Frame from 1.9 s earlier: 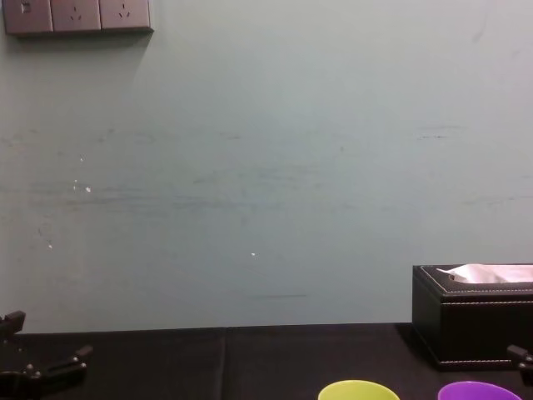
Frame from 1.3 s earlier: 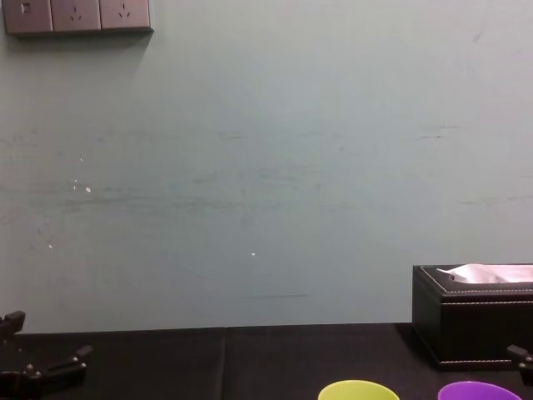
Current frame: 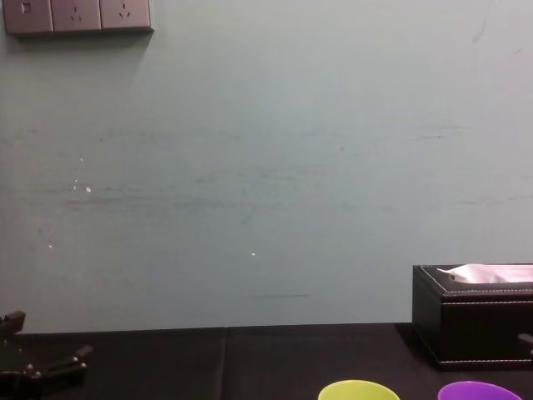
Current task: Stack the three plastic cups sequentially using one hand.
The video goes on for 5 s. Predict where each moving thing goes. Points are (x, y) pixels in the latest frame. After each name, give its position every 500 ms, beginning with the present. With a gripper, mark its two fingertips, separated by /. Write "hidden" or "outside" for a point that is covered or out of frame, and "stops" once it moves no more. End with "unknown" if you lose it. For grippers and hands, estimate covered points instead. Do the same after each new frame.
purple plastic cup: (478, 393) (478, 393) (478, 393) (478, 393) (478, 393) (478, 393) (478, 393) (475, 393) (470, 393) (455, 375) (426, 330)
right gripper: (522, 340)/(531, 318) outside outside outside outside outside outside outside outside outside (391, 332)/(434, 314)

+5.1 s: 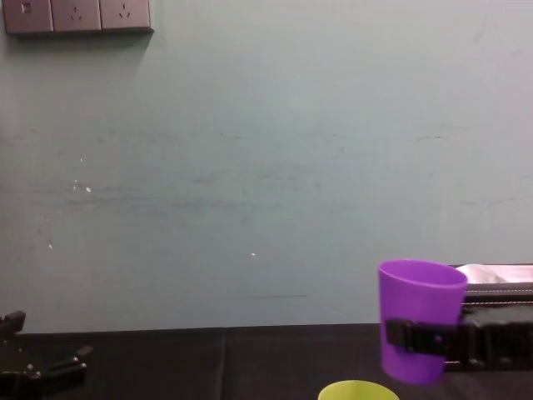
purple plastic cup: (420, 321) (375, 312) (364, 329) (361, 338) (358, 346) (356, 354) (358, 368) (360, 388) stops
right gripper: (391, 332)/(434, 314) (347, 323)/(388, 306) (337, 342)/(377, 323) (335, 352)/(375, 332) (332, 363)/(373, 341) (331, 372)/(372, 349) (329, 374)/(377, 349) (330, 367)/(389, 341) (341, 347)/(400, 323) outside outside

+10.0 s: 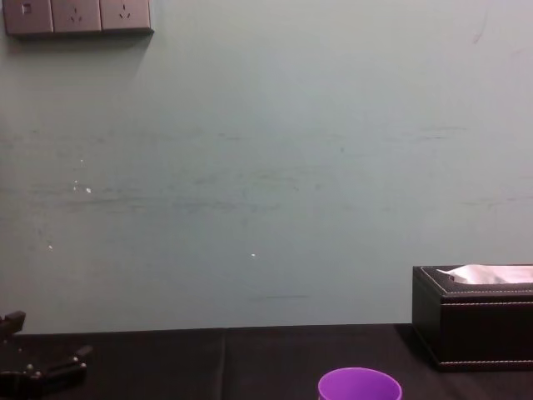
blue plastic cup: hidden (396, 378) (372, 342) (356, 326) (351, 326) (351, 327) (354, 332) (356, 341) (356, 347) (357, 350) (357, 352)
right gripper: outside (356, 398)/(411, 398) (337, 356)/(389, 339) (324, 337)/(372, 314) (321, 337)/(367, 314) (322, 339)/(366, 316) (325, 345)/(369, 321) (327, 355)/(371, 330) (327, 363)/(371, 337) (327, 367)/(371, 339) (327, 370)/(372, 342)

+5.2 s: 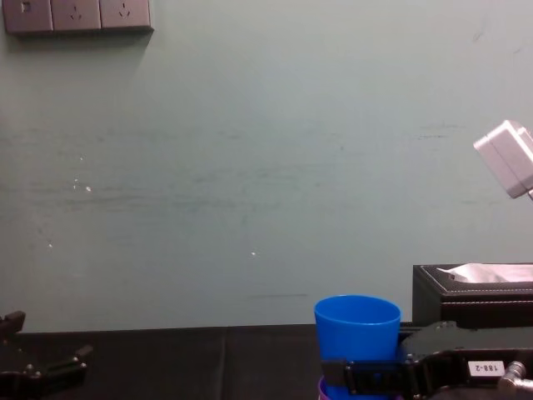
blue plastic cup: (357, 353) (358, 362) (359, 372) (360, 381) stops
right gripper: (327, 372)/(372, 342) (332, 353)/(379, 324) (337, 335)/(386, 305) (341, 317)/(392, 286) (395, 355)/(454, 332) (448, 392)/(516, 378) (458, 398)/(528, 386) stops

